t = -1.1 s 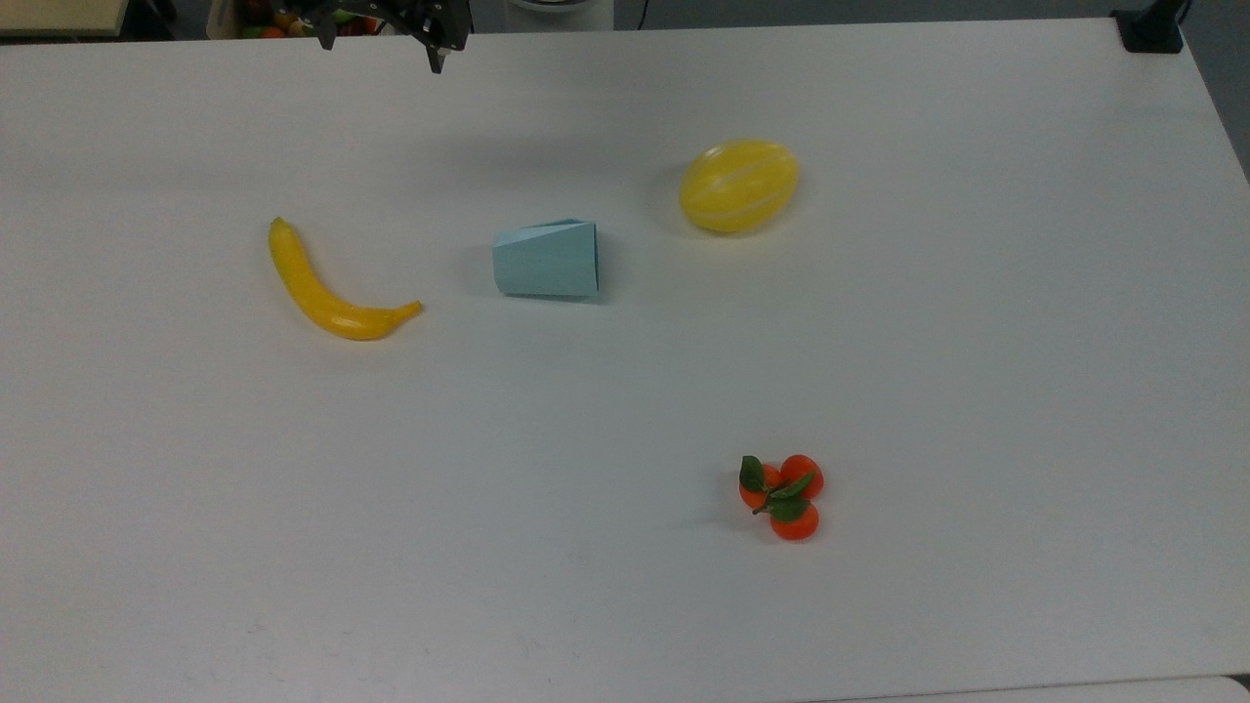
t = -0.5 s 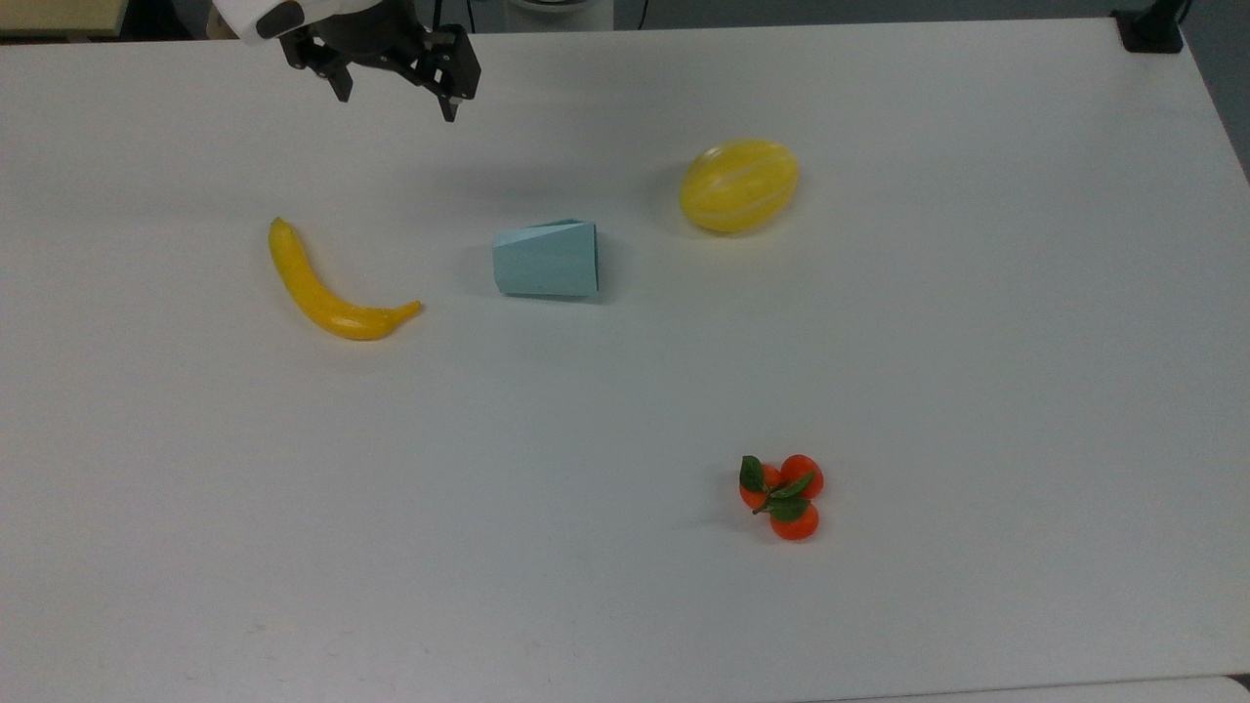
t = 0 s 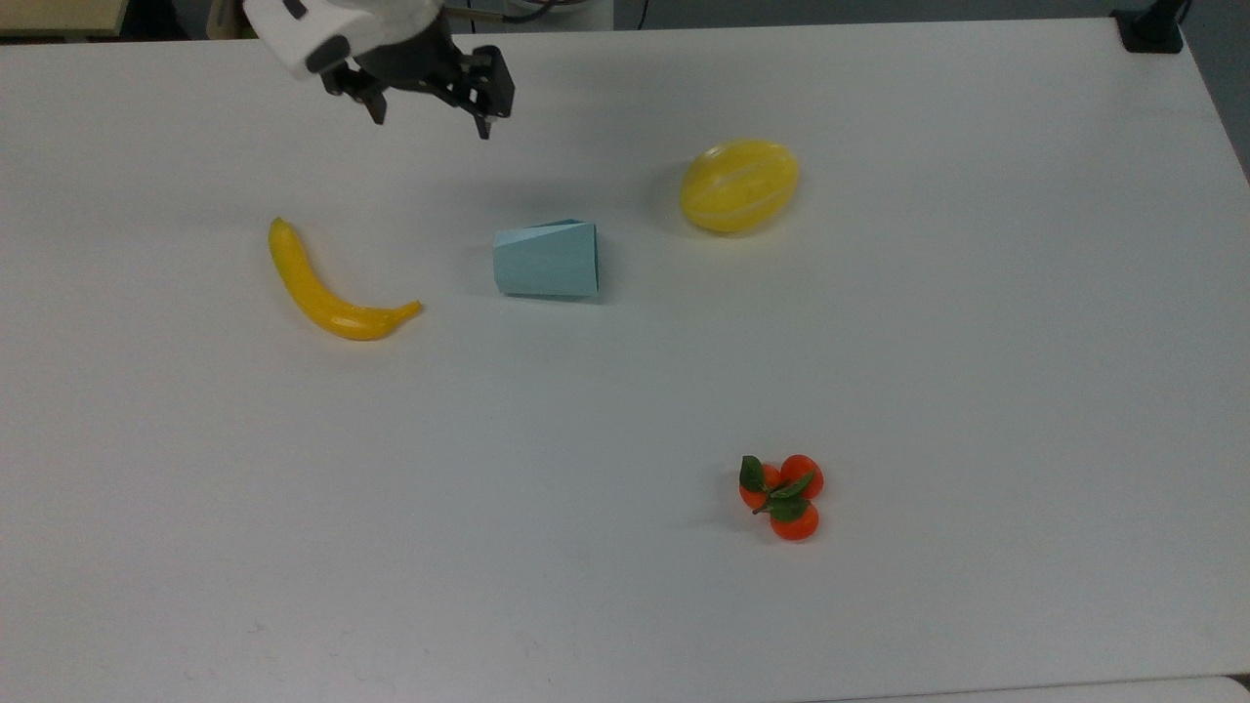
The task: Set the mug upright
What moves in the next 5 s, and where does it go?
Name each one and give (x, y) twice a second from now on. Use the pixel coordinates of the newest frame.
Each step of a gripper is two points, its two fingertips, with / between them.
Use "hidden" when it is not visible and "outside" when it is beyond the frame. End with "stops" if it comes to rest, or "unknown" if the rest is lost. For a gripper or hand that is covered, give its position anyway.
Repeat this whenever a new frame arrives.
light blue faceted mug: (547, 260) (547, 260) (547, 260) (544, 260) (530, 259) (508, 271) (499, 288) (501, 301) (504, 312) stops
gripper: (386, 118)/(482, 133) (520, 173)/(609, 184) (546, 191)/(622, 214) (530, 232)/(595, 254) (527, 245)/(550, 253) (485, 258)/(493, 261) (434, 286)/(442, 290) (456, 298)/(464, 301) (458, 308)/(470, 313) (427, 283)/(500, 319) (389, 172)/(475, 204)

